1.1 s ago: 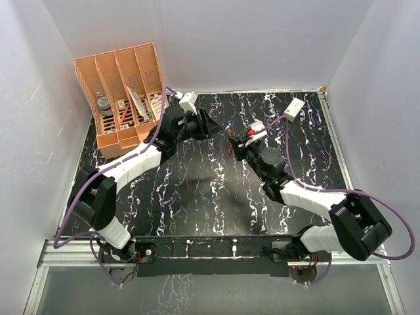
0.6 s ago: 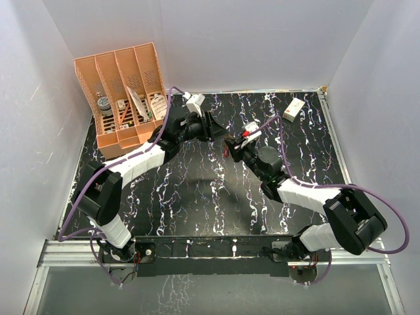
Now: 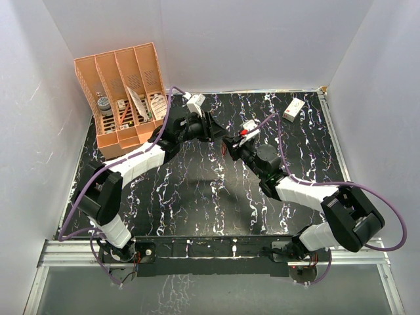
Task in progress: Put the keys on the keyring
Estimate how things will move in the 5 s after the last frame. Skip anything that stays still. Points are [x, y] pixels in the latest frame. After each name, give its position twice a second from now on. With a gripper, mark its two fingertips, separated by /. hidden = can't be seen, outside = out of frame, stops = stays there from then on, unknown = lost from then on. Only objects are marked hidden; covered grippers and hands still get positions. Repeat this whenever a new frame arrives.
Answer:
keyring with tagged keys: [224, 145] [224, 145] [223, 145] [223, 145] [223, 145] [222, 145] [216, 142] [209, 137] [210, 138] [204, 142] [205, 144]
robot's left gripper: [222, 131]/[228, 131] [223, 132]/[228, 133] [224, 132]/[226, 132] [225, 132]/[226, 132] [225, 132]/[226, 132] [224, 133]/[225, 133] [215, 132]/[216, 133] [207, 125]/[208, 126] [208, 125]/[209, 126] [205, 125]/[206, 126] [204, 132]/[205, 132]
robot's right gripper: [224, 137]/[225, 136] [223, 137]/[225, 136] [222, 137]/[224, 136] [222, 137]/[223, 136] [220, 138]/[225, 135] [219, 136]/[233, 128] [244, 133]/[266, 135] stops

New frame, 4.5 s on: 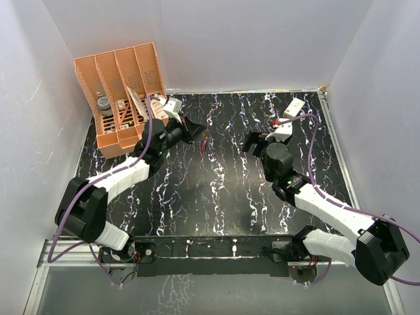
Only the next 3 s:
keyring with tagged keys: [204, 142] [205, 144] [212, 154] [220, 168] [219, 161] stops
robot's left gripper: [205, 125]/[206, 126] [204, 132]/[205, 132] [214, 143]/[215, 143] [223, 152]/[224, 152] [220, 145]/[228, 146] [195, 115]/[216, 117] [162, 116]/[187, 116]
robot's right gripper: [247, 133]/[269, 135] [247, 133]/[269, 135] [246, 133]/[269, 135] [246, 133]/[269, 135] [246, 134]/[269, 136] [244, 134]/[269, 136] [259, 133]/[281, 144]

